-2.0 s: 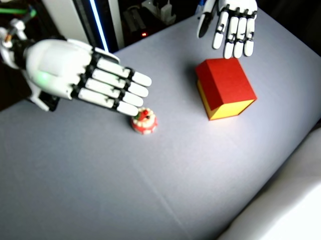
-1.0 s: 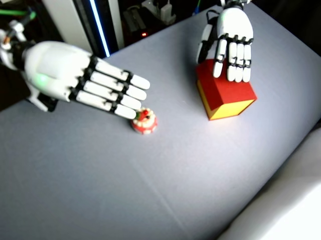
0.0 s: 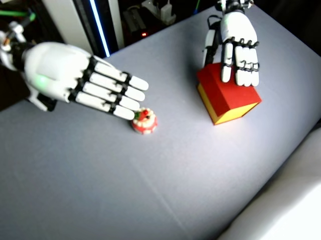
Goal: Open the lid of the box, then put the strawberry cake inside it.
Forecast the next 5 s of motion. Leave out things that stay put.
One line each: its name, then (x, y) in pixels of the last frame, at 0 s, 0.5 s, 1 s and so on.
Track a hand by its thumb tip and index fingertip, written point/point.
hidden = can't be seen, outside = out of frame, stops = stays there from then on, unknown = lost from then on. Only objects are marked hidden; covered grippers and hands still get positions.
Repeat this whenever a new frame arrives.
yellow box with red lid: (227, 93) (229, 94) (228, 94) (228, 94) (228, 94) (229, 96) (232, 97) (237, 97) (239, 98) stops
left robot hand: (115, 72)/(146, 86) (114, 73)/(146, 87) (115, 73)/(146, 87) (114, 73)/(145, 88) (114, 73)/(145, 88) (114, 73)/(146, 88) (115, 73)/(145, 89) (115, 73)/(144, 89) (114, 73)/(144, 90) (114, 74)/(143, 91) (112, 74)/(142, 92)
right robot hand: (205, 68)/(225, 81) (211, 61)/(241, 70) (213, 53)/(250, 61) (204, 55)/(236, 61) (202, 68)/(229, 76) (207, 72)/(234, 83) (216, 65)/(250, 77) (233, 52)/(277, 64) (257, 39)/(299, 58) (255, 40)/(304, 57) (230, 52)/(268, 61)

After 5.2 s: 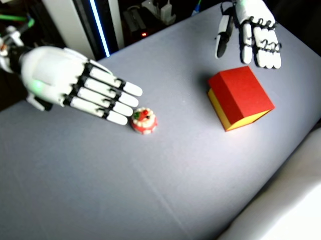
yellow box with red lid: (239, 98) (239, 98) (241, 99) (245, 102) (253, 100) (256, 100) (250, 105) stops
left robot hand: (112, 74)/(140, 92) (112, 75)/(140, 92) (111, 75)/(140, 92) (111, 76)/(140, 93) (110, 76)/(139, 94) (111, 76)/(139, 95) (111, 78)/(140, 95) (117, 87)/(147, 100) (130, 106)/(161, 113) (132, 116)/(156, 122) (151, 108)/(172, 110)
right robot hand: (218, 57)/(246, 62) (212, 71)/(236, 86) (214, 76)/(241, 92) (229, 72)/(263, 86) (264, 51)/(310, 56) (289, 40)/(320, 37) (279, 43)/(314, 32) (246, 40)/(281, 37) (222, 37)/(237, 48) (217, 35)/(224, 51) (211, 35)/(218, 52)

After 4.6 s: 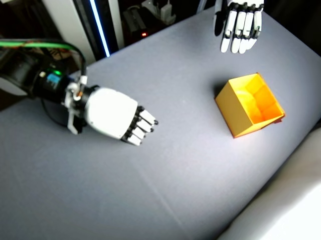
small strawberry cake: hidden hidden (200, 103) (226, 94) (242, 85) (255, 80) (255, 78) (253, 83) (250, 93) (256, 92) (258, 94)
left robot hand: (132, 116)/(152, 122) (156, 106)/(178, 106) (196, 95)/(222, 95) (219, 84)/(248, 87) (231, 83)/(261, 79) (242, 79)/(270, 76) (242, 76)/(270, 74) (240, 80)/(268, 79) (238, 90)/(265, 91) (243, 89)/(271, 90) (245, 91)/(273, 93)
right robot hand: (217, 35)/(223, 51) (210, 34)/(217, 52) (201, 41)/(205, 59) (197, 44)/(202, 61) (196, 44)/(198, 66) (192, 44)/(189, 65) (192, 44)/(189, 65) (192, 44)/(188, 65) (191, 44)/(185, 67) (190, 44)/(184, 67) (189, 45)/(182, 67)

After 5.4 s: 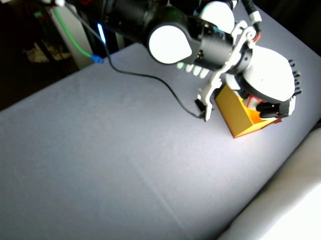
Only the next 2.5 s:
small strawberry cake: (256, 100) (257, 89) (252, 93) (243, 104) stops
left robot hand: (243, 95)/(270, 99) (245, 84)/(272, 88) (245, 80)/(284, 85) (242, 77)/(305, 81) (228, 70)/(299, 64) (217, 64)/(284, 46)
right robot hand: (188, 45)/(180, 67) (188, 45)/(179, 67) (188, 45)/(179, 67) (188, 45)/(178, 67) (188, 44)/(183, 63) (190, 43)/(191, 59)

